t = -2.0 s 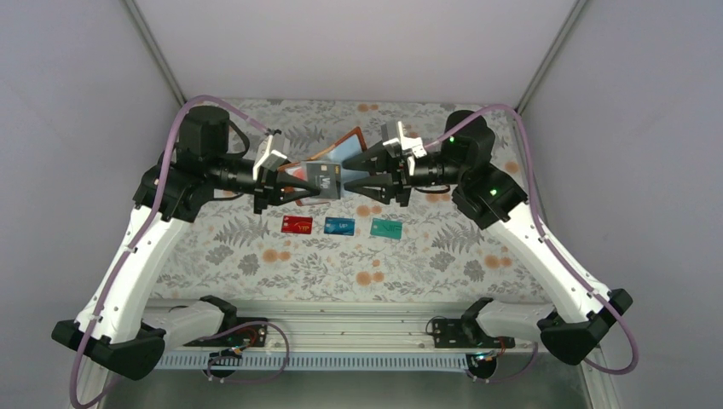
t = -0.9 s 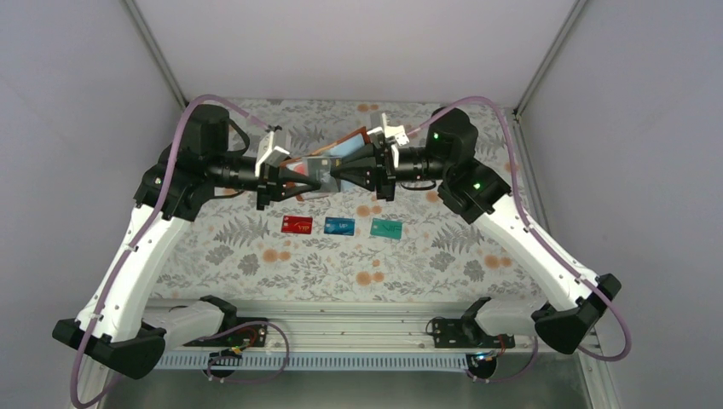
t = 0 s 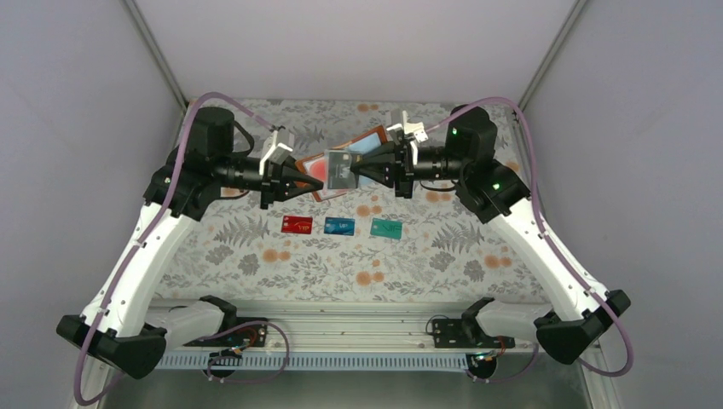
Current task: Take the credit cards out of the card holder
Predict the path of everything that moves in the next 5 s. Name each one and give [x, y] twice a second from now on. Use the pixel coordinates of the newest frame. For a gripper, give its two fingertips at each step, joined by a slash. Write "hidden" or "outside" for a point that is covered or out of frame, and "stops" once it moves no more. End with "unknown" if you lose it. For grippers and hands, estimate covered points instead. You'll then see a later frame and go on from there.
brown card holder with clear sleeves: [342, 164] [340, 166] [330, 172] [253, 168] [239, 186] [234, 200] stops
black credit card: [342, 169] [352, 169] [373, 163] [366, 171] [345, 195] [331, 211] [347, 202] [343, 189] [336, 189] [329, 188] [319, 170]
robot's left gripper: [323, 183]/[323, 184] [320, 184]/[320, 186] [310, 186]/[310, 187] [242, 175]/[242, 175] [230, 211]/[230, 210] [194, 222]/[211, 205] [231, 139]/[246, 141] [291, 151]/[299, 177] [322, 179]/[319, 216] [327, 192]/[327, 192] [316, 164]/[316, 164]
robot's right gripper: [352, 165]/[352, 164] [360, 163]/[360, 163] [377, 160]/[378, 159] [373, 166]/[373, 166] [344, 199]/[344, 198] [336, 209]/[336, 208] [338, 198]/[338, 197] [346, 193]/[346, 193] [334, 199]/[334, 198] [330, 191]/[330, 190] [352, 178]/[368, 145]

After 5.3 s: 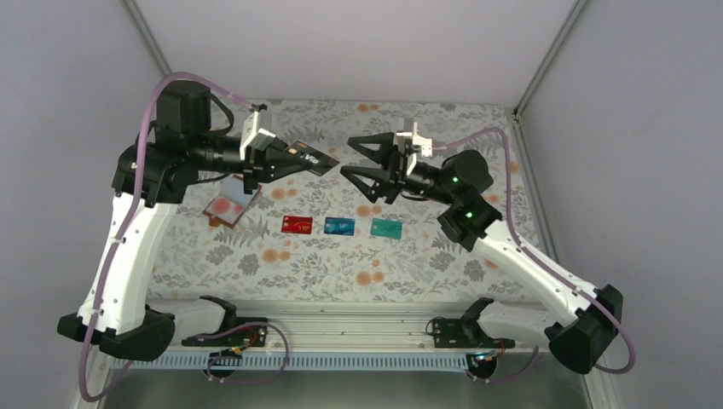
black credit card: [313, 158] [311, 156] [322, 150] [344, 161] [342, 192] [338, 201] stops
robot's left gripper: [311, 163]/[311, 163] [312, 161]/[312, 161] [312, 149]/[312, 171] [266, 130]/[292, 155] [256, 145]/[283, 165] [257, 145]/[283, 165] [257, 146]/[283, 165] [215, 162]/[247, 173] [194, 195]/[222, 206] [214, 199]/[238, 213] [225, 199]/[246, 217]
robot's right gripper: [342, 169]/[348, 142] [330, 160]/[331, 154] [329, 147]/[329, 146] [360, 135]/[361, 134] [347, 187]/[348, 186] [345, 192]/[345, 192] [346, 191]/[350, 189] [352, 174]/[361, 169] [338, 183]/[349, 174] stops

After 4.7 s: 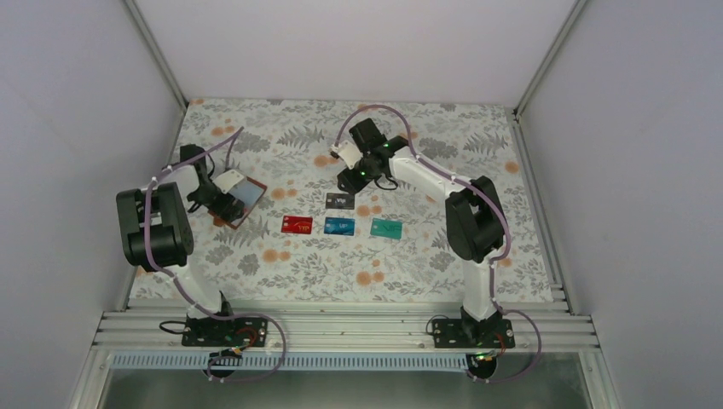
brown card holder with clear sleeves: [239, 202] [249, 209] [254, 214] [256, 215] [258, 215] [258, 214] [259, 213] [257, 204] [259, 170] [282, 115] [292, 136]
robot's left gripper: [221, 198]/[243, 215] [232, 205]/[251, 225] [240, 212]/[257, 234] [241, 211]/[259, 235] [242, 213]/[259, 236] [246, 211]/[263, 233] [249, 207]/[266, 229] [251, 203]/[268, 226] [228, 134]/[254, 161] [251, 123]/[268, 154] [278, 156]/[279, 161]
robot's right gripper: [339, 187]/[350, 177] [338, 189]/[350, 178] [336, 191]/[357, 171] [336, 189]/[358, 169] [337, 189]/[358, 169] [291, 168]/[305, 161] [271, 192]/[284, 192] [264, 202]/[268, 203] [269, 157]/[270, 157] [302, 119]/[303, 118] [311, 135]/[311, 133]

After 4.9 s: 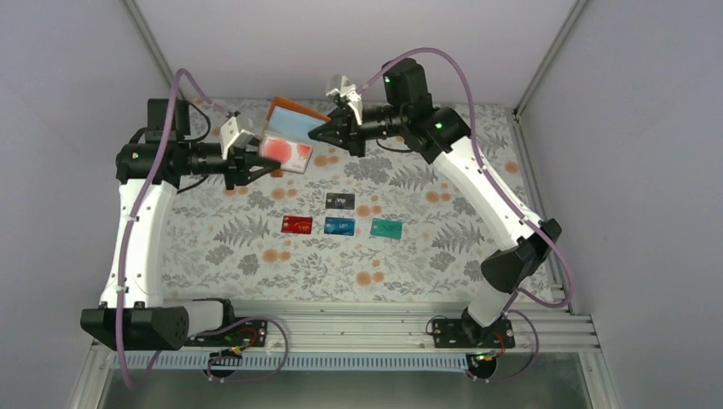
brown card holder with clear sleeves: [291, 134] [292, 137] [285, 135] [259, 128] [242, 136] [257, 142] [273, 147] [287, 153] [292, 153] stops
robot's left gripper: [276, 151]/[279, 163] [279, 160]/[279, 160] [271, 150]/[271, 151] [239, 143]/[240, 144] [223, 155]/[224, 155] [258, 157]/[258, 157] [267, 164]/[268, 164] [279, 174]/[279, 174] [280, 167]/[280, 167] stops
robot's right gripper: [310, 134]/[310, 132] [316, 141]/[320, 120] [315, 176]/[311, 150] [264, 202]/[266, 187] [252, 206]/[254, 192] [249, 181]/[253, 171] [284, 150]/[290, 140] [293, 165]/[296, 152] [304, 187]/[306, 172] [273, 201]/[276, 192] [287, 172]/[292, 163]

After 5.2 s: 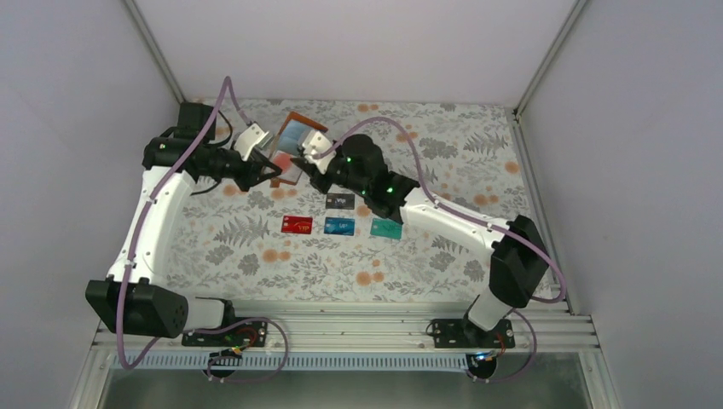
brown card holder with clear sleeves: [296, 149] [294, 158] [297, 166] [307, 169] [315, 171] [318, 174] [320, 179] [320, 183] stops
robot's left gripper: [280, 170]/[281, 170] [282, 179]/[282, 179] [283, 187]/[283, 187] [296, 186]/[296, 186] [306, 186]/[306, 186] [307, 191]/[307, 191] [309, 195]/[309, 196] [308, 201]/[308, 201] [308, 201]/[309, 202] [310, 202]/[310, 207] [310, 207]/[310, 207]
robot's right gripper: [293, 158]/[299, 149] [295, 161]/[296, 154] [298, 162]/[300, 151] [319, 156]/[324, 147] [326, 158]/[333, 148] [320, 163]/[325, 148] [317, 184]/[317, 178] [316, 191]/[316, 187] [316, 192]/[316, 192] [319, 187]/[319, 186] [322, 187]/[322, 182]

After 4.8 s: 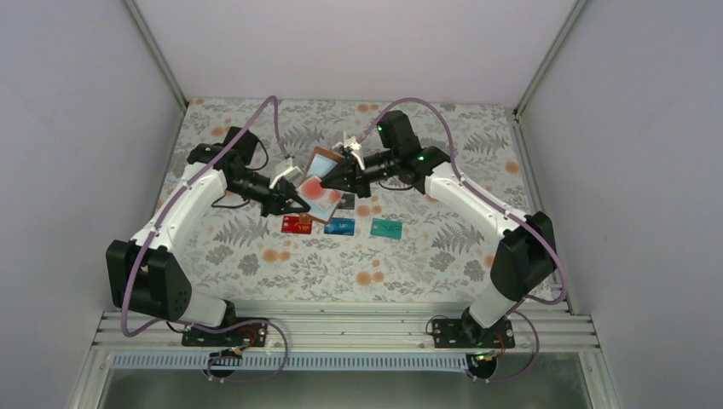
robot's right gripper: [322, 183]/[322, 183] [329, 184]/[330, 178] [329, 188]/[329, 182] [321, 194]/[321, 189] [316, 200]/[316, 196] [317, 211]/[316, 208] [323, 200]/[323, 200] [324, 188]/[324, 187] [320, 197]/[320, 191] [324, 192]/[325, 187] [323, 190]/[323, 185]

